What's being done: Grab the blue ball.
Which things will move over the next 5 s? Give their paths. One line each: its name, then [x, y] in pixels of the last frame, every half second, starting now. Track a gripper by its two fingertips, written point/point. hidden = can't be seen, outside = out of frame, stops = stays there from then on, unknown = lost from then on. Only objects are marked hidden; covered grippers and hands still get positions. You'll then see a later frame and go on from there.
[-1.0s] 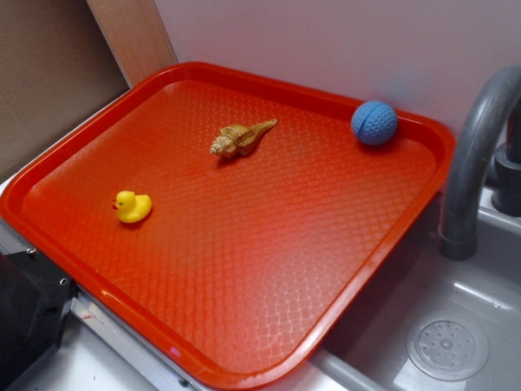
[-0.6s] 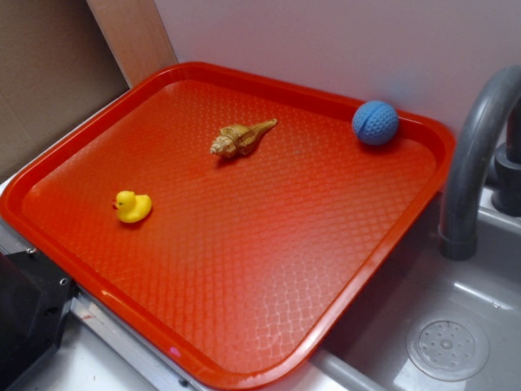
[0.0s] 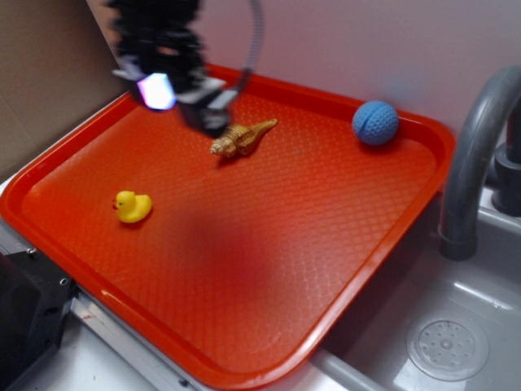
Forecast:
blue ball: [375, 123] [375, 123] [373, 123] [365, 123] [353, 124] [343, 125] hidden hidden hidden hidden [121, 25]
robot's right gripper: [179, 107]/[220, 124] [325, 124]/[375, 149] [370, 126]/[424, 155] [362, 117]/[400, 134] [364, 129]/[386, 139] [317, 103]/[336, 110] outside outside [73, 17]/[92, 14] [104, 26]/[122, 24] [110, 30]/[128, 28]

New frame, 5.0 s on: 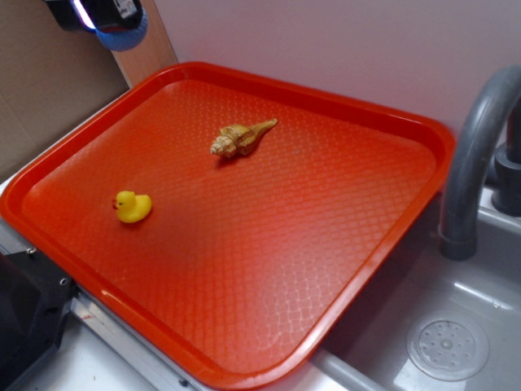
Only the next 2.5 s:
blue ball: [121, 25] [129, 28] [143, 33] [148, 35] [148, 43] [137, 44]
robot's right gripper: [110, 30]/[128, 28] [116, 33]/[135, 31] [133, 39]/[152, 38] [136, 38]/[156, 37] [137, 48]/[158, 48] [124, 46]/[144, 46]

